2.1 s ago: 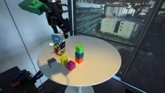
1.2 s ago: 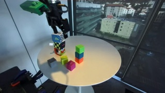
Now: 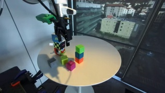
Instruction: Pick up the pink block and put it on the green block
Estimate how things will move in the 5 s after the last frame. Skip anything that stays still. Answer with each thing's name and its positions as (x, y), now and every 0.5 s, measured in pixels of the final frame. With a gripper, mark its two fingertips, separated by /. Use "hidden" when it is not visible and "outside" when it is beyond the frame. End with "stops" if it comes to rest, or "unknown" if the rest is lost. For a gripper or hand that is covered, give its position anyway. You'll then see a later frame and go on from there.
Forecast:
pink block: (71, 66) (71, 66) (71, 66) (71, 66) (71, 66) (71, 66) (71, 66) (71, 66) (71, 65) (71, 63) (71, 61)
gripper: (68, 46)/(60, 42) (68, 52)/(62, 48) (70, 55)/(63, 51) (70, 55)/(63, 51) (70, 59)/(64, 54) (73, 62)/(66, 57) (74, 64)/(68, 59) (74, 65)/(68, 60) (74, 66)/(68, 61) (73, 66)/(69, 63) (73, 63)/(69, 60)

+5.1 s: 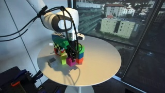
pink block: (71, 61) (71, 57) (72, 52) (73, 48) (74, 47) (75, 45) (75, 44) (75, 44) (76, 43) (78, 42) (80, 41)
gripper: (73, 62)/(70, 59) (73, 58)/(69, 55) (74, 53)/(70, 50) (76, 48)/(72, 46) (77, 45)/(73, 43) (77, 45)/(74, 42) (77, 45)/(74, 42) (77, 45)/(74, 43) (78, 43)/(75, 41) (81, 41)/(77, 39) (82, 40)/(78, 39)

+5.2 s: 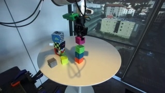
pink block: (80, 40) (80, 41) (80, 43) stops
gripper: (82, 40)/(79, 39) (82, 42)/(79, 40) (82, 43)/(79, 41) (82, 44)/(78, 42) (82, 44)/(78, 42) (82, 44)/(78, 42) (83, 44)/(78, 41) (84, 43)/(77, 40) (84, 39)/(77, 37) (81, 35)/(74, 33) (78, 31)/(70, 28)

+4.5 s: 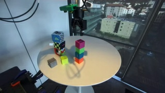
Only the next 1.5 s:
gripper: (81, 36)/(74, 33) (78, 31)/(71, 29) (77, 25)/(68, 23) (76, 19)/(67, 17)

